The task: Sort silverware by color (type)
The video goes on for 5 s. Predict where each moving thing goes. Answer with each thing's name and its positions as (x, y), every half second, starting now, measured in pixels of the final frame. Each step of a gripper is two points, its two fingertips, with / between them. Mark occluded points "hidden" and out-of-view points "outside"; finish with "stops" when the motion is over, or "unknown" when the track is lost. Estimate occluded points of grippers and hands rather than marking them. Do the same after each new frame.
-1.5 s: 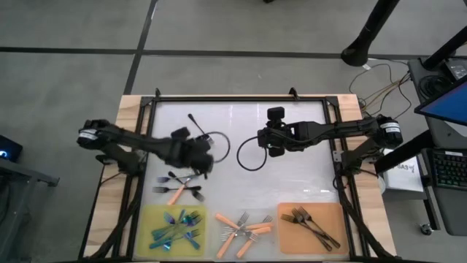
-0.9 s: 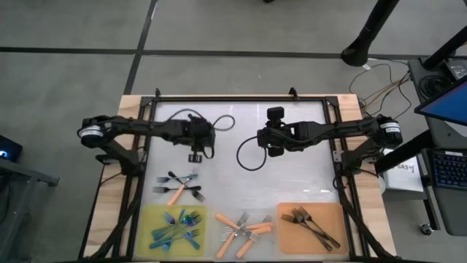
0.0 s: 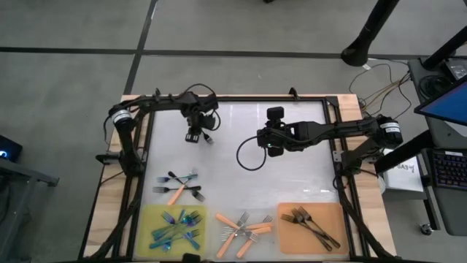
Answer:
robot's left gripper: (199, 130)/(198, 133) (202, 129)/(201, 132) (204, 128)/(203, 131) (202, 128)/(201, 131) (203, 128)/(203, 130) (206, 126)/(206, 129) (205, 128)/(204, 131) (202, 141)/(202, 144) (203, 142)/(203, 145) (207, 132)/(207, 134) (207, 129)/(207, 132)

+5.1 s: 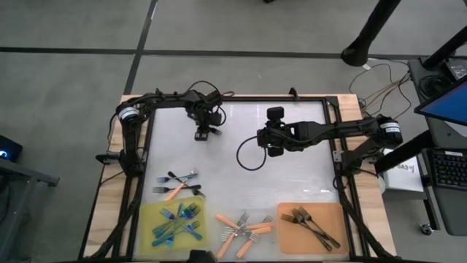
black fork: (205, 126) (205, 126) (205, 125) (206, 124) (205, 123) (205, 124) (211, 127) (225, 128) (228, 129) (228, 126) (230, 124)
robot's left gripper: (207, 129)/(207, 132) (210, 126)/(210, 129) (208, 123)/(207, 126) (208, 122)/(208, 125) (209, 122)/(209, 122) (207, 124)/(207, 124) (212, 126)/(212, 126) (230, 127)/(230, 127) (228, 129)/(228, 129) (227, 123)/(227, 123) (230, 122)/(230, 122)
robot's right gripper: (266, 128)/(266, 124) (266, 128)/(266, 124) (266, 128)/(266, 124) (266, 128)/(266, 124) (266, 128)/(266, 124) (266, 128)/(266, 124) (266, 128)/(266, 124) (265, 127)/(264, 124) (253, 143)/(252, 140) (239, 144)/(240, 141) (240, 133)/(241, 130)

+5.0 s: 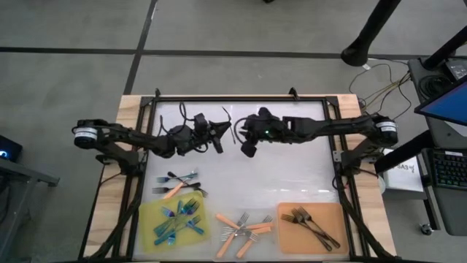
black fork: (230, 124) (227, 121) (225, 119) (225, 119) (225, 119) (229, 118) (236, 116) (244, 114) (268, 164) (283, 196) (293, 215)
robot's left gripper: (230, 122)/(230, 122) (227, 119)/(227, 119) (226, 116)/(226, 116) (225, 115)/(225, 115) (224, 114)/(224, 114) (228, 116)/(228, 116) (230, 118)/(230, 118) (232, 123)/(235, 127) (237, 135)/(239, 140) (237, 135)/(239, 140) (239, 143)/(239, 147)
robot's right gripper: (240, 133)/(241, 130) (237, 131)/(240, 124) (229, 124)/(233, 118) (228, 124)/(232, 118) (228, 124)/(232, 118) (227, 124)/(231, 117) (229, 121)/(229, 121) (246, 114)/(246, 114) (273, 160)/(273, 160) (306, 219)/(306, 219) (315, 229)/(315, 228)

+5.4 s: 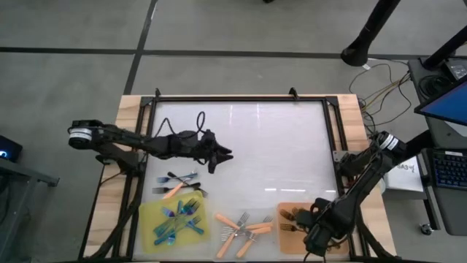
yellow tray: (174, 221) (174, 221) (174, 221) (174, 228) (174, 234) stops
iridescent blue fork: (177, 178) (177, 178) (177, 178) (177, 178) (177, 178) (177, 178) (177, 177) (177, 176) (180, 177) (188, 188) hidden
robot's left gripper: (233, 152)/(234, 156) (184, 165)/(187, 169) (176, 186)/(179, 190) (177, 200)/(179, 205) (174, 177)/(176, 182) (179, 171)/(181, 176) (181, 174)/(182, 178) (181, 173)/(182, 177) (184, 171)/(184, 171) (197, 194)/(197, 194) (174, 224)/(174, 225)
robot's right gripper: (314, 233)/(315, 229) (295, 215)/(295, 210) (283, 189)/(284, 184) (283, 187)/(284, 182) (282, 184)/(282, 179) stops

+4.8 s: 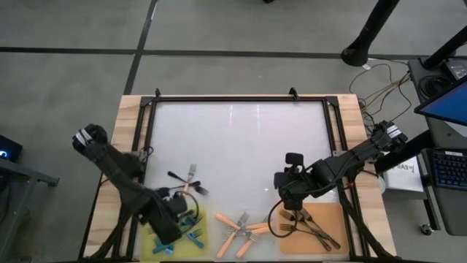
orange-handled fork: (187, 186) (187, 186) (187, 186) (187, 186) (187, 186) (186, 188) (196, 184) (219, 195) (231, 209) (234, 217) (236, 226)
robot's left gripper: (178, 218)/(178, 218) (174, 224)/(175, 228) (181, 190)/(185, 197) (183, 181)/(187, 187) (185, 186)/(189, 191) (186, 185)/(188, 187) (193, 185)/(193, 185) (226, 190)/(226, 191) (234, 218)/(233, 220) (236, 223)/(235, 226) (209, 195)/(207, 200)
robot's right gripper: (281, 183)/(282, 178) (280, 184)/(280, 179) (276, 175)/(278, 171) (277, 173)/(278, 169) (277, 173)/(278, 169) (277, 173)/(278, 169) (277, 173)/(278, 169) (276, 170)/(277, 165) stops

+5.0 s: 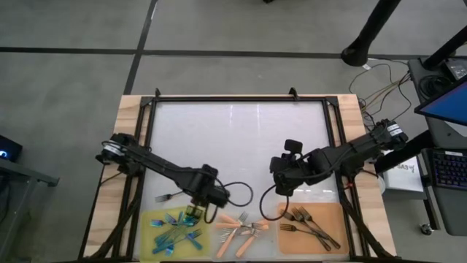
black fork: hidden (190, 185) (190, 185) (190, 183) (196, 172) (206, 150) (210, 127) (213, 132) (216, 133) (218, 135) (220, 136)
robot's left gripper: (209, 195)/(207, 200) (193, 181)/(191, 185) (188, 181)/(186, 185) (189, 181)/(188, 183) (193, 182)/(193, 182) (206, 147)/(206, 147) (212, 126)/(212, 126) (215, 129)/(215, 129) (217, 131)/(217, 131) (221, 134)/(221, 134) (223, 134)/(223, 134)
robot's right gripper: (276, 168)/(277, 163) (274, 160)/(276, 156) (273, 148)/(275, 144) (273, 146)/(275, 142) (273, 146)/(275, 142) (257, 146)/(259, 142) (228, 136)/(230, 131) (224, 132)/(227, 125) (220, 128)/(224, 120) (220, 126)/(224, 118) (222, 119)/(222, 119)

